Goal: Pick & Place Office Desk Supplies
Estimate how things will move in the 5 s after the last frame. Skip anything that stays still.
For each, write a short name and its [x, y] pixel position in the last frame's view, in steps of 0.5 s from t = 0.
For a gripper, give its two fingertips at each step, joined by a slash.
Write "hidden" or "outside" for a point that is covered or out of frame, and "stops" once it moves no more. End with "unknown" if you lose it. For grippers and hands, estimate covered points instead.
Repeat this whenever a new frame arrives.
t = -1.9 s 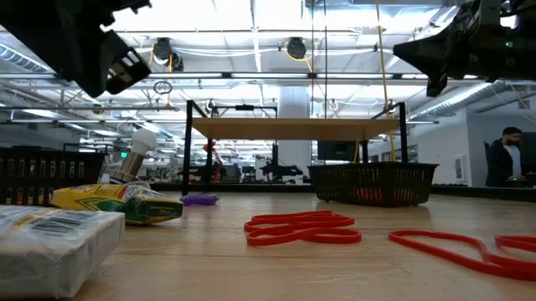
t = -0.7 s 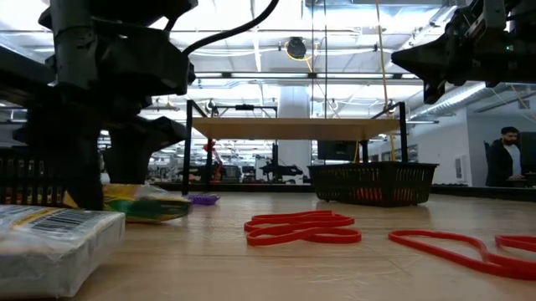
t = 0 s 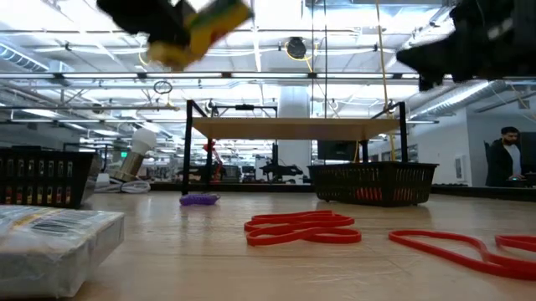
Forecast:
yellow and green crayon box: [201, 32] [211, 13] [218, 21] [228, 15] [248, 21] [254, 23] [254, 23] [250, 11] [267, 2] hidden hidden
robot's left gripper: [201, 51]/[191, 43] [210, 19]/[203, 8] [217, 33]/[213, 22] [226, 30]/[221, 20] [247, 33]/[243, 23] [249, 39]/[245, 29] [250, 40]/[246, 30] [249, 36]/[242, 19] [197, 25]/outside outside [169, 22]/[167, 21]
robot's right gripper: [397, 33]/[397, 33] [348, 3]/[342, 3] outside outside [292, 5]/outside [297, 20]/[289, 15] [295, 15]/[290, 12] [292, 3]/[289, 1] outside outside outside

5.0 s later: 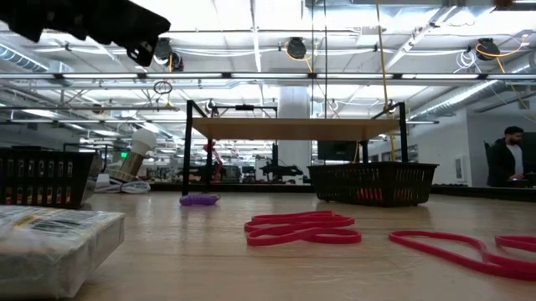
robot's left gripper: [169, 22]/[167, 21] [166, 37]/[164, 35] [166, 37]/[164, 35] [166, 37]/[164, 35] [166, 37]/[164, 35] [166, 37]/[164, 35] [169, 37]/[167, 35] [157, 40]/[157, 40] [160, 53]/[160, 53] [160, 56]/[160, 55] [159, 65]/[159, 65]
robot's right gripper: outside outside outside outside outside outside/[506, 6] outside [434, 3]/[434, 3] [433, 19]/[433, 19] [430, 39]/[430, 39] [425, 47]/[425, 47]

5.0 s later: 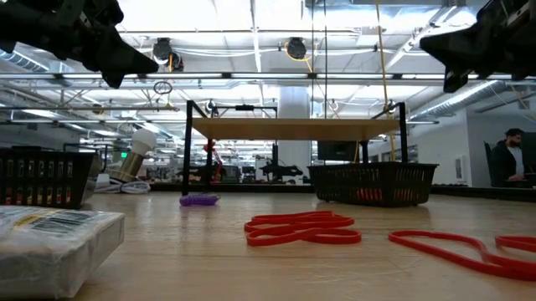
robot's left gripper: [159, 65]/[159, 65] [161, 78]/[160, 77] [164, 84]/[164, 83] [186, 94]/[186, 93] [259, 120]/[257, 116] [304, 192]/[296, 196] [277, 229]/[267, 236] [268, 244]/[265, 246] [283, 144]/[283, 144] outside outside
robot's right gripper: [425, 47]/[425, 47] [424, 48]/[424, 48] [418, 64]/[418, 64] [417, 61]/[417, 61] [415, 66]/[415, 66] [415, 64]/[415, 65] [415, 64]/[415, 65] [415, 64]/[415, 65] [415, 63]/[415, 63] [415, 63]/[415, 63] [416, 58]/[416, 58]

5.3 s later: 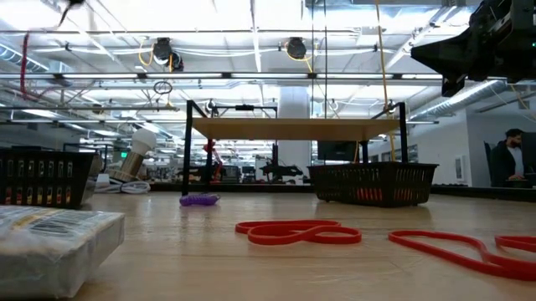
red rubber band: [44, 57] [35, 119] [32, 138] [17, 145] [29, 196] stops
robot's left gripper: [81, 1]/[81, 1] [50, 90]/[50, 90] [31, 116]/[31, 116] [36, 120]/[33, 119] [94, 83]/[75, 77] outside [104, 36]/[104, 35] [107, 60]/[107, 60] [121, 67]/[120, 67] [170, 96]/[168, 88] [195, 178]/[191, 178]

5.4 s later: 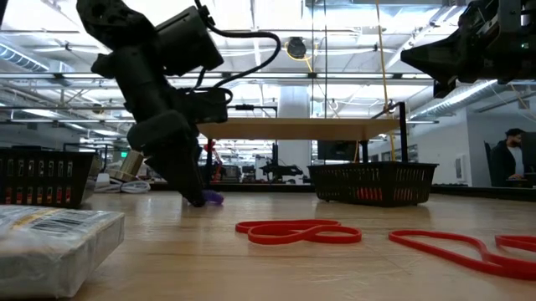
purple coil wristband: [204, 197] [202, 199] [242, 18] [262, 9] [282, 15] [291, 21] [293, 31] [296, 32] [300, 23] [321, 13] [365, 3]
robot's left gripper: [200, 213]/[197, 217] [206, 201]/[206, 201] outside outside outside outside [291, 10]/[291, 9] [292, 13]/[292, 12] outside [159, 32]/[158, 31] [159, 73]/[159, 72]
robot's right gripper: [407, 62]/[407, 62] [409, 55]/[409, 55] [414, 20]/[414, 20] [382, 8]/[372, 20] [347, 5]/[336, 24] [319, 1]/[309, 24] [317, 8]/[310, 24] [311, 22]/[310, 23] [313, 16]/[313, 16] [337, 3]/[337, 4] outside

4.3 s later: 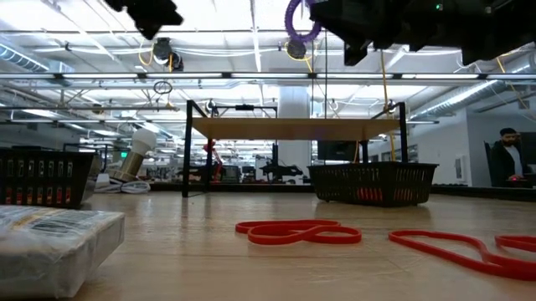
purple coil wristband: [303, 18] [347, 4] [394, 0] [401, 38] [402, 65] [383, 63] [367, 119] [372, 151] [370, 177] [368, 192] [368, 192]
robot's left gripper: [184, 20]/[177, 9] [157, 65]/[157, 64] [156, 77]/[156, 77] [156, 79]/[156, 78] [156, 79]/[156, 78] [158, 72]/[158, 72] [158, 74]/[157, 73] [158, 73]/[157, 72] [158, 73]/[157, 72] [157, 75]/[157, 74] [151, 83]/[151, 82]
robot's right gripper: [325, 6]/[324, 6] outside outside [420, 20]/[420, 20] [420, 41]/[420, 42] [385, 45]/[385, 46] [373, 98]/[373, 98] [373, 118]/[374, 119] [360, 59]/[361, 70] outside [409, 31]/[409, 31]

